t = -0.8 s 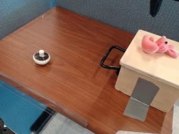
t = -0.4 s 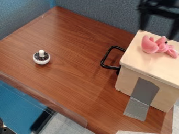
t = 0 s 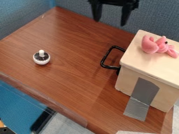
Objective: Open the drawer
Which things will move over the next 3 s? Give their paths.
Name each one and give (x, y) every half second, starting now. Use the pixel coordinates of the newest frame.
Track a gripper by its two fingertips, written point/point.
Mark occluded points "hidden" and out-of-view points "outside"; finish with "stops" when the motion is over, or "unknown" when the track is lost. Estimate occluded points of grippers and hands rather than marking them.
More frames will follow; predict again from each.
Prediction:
wooden drawer with red front and black handle: (148, 71) (148, 71) (148, 71) (148, 71) (136, 66) (123, 61) (118, 59)
black robot gripper: (97, 21)/(123, 26) (96, 34)/(119, 37) (96, 46)/(114, 48) (95, 58)/(110, 59) (89, 56)/(99, 57) (81, 51)/(86, 52) (76, 49)/(81, 50)

